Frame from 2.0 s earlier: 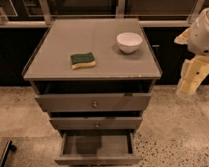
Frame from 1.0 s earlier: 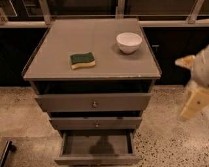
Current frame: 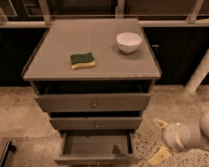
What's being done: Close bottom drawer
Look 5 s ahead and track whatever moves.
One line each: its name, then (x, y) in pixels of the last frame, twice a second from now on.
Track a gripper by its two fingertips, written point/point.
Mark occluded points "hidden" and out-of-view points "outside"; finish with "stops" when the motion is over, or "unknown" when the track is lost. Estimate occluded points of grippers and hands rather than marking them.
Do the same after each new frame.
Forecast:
robot gripper with yellow fingers: (154, 120)/(150, 162) (152, 120)/(143, 158) (150, 121)/(139, 159) (149, 132)/(137, 164) (143, 143)/(130, 166) (136, 149)/(132, 158) (134, 152)/(133, 155) (134, 152)/(133, 155) (135, 152)/(134, 155) (133, 155)/(133, 157) (131, 157)/(131, 158)

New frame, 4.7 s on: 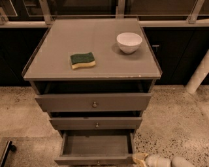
gray drawer with round knob: (98, 148) (98, 148) (98, 147) (98, 146) (98, 143) (98, 142) (98, 140) (98, 138) (99, 135) (98, 133) (98, 130)
robot gripper with yellow fingers: (133, 156)/(132, 158) (131, 157)/(130, 159) (128, 159)/(128, 160) (127, 159)/(126, 160) (126, 156)/(126, 157) (127, 154)/(126, 155) (128, 152)/(127, 153) (129, 150)/(128, 152) (130, 146)/(130, 148) (130, 143)/(129, 145) (129, 139)/(129, 141)

